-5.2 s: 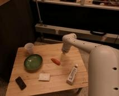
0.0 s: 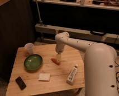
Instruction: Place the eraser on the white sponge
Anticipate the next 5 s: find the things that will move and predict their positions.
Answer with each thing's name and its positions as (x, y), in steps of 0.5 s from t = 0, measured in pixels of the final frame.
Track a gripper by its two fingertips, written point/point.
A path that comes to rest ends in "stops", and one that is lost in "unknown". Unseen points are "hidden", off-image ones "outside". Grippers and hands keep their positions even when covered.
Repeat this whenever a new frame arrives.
robot's right gripper: (57, 61)/(56, 52) (57, 61)/(55, 52) (57, 62)/(55, 52) (57, 62)/(54, 52) (56, 62)/(54, 53) (56, 62)/(54, 53) (56, 62)/(54, 53) stops

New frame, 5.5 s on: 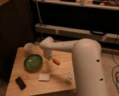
robot's right gripper: (51, 67)/(46, 58) (42, 75)/(34, 66) (36, 81)/(22, 77) (34, 77)/(18, 78) (34, 79)/(19, 78) (34, 80)/(19, 78) (35, 80)/(19, 79) (35, 80)/(20, 79) (35, 80)/(20, 79) stops

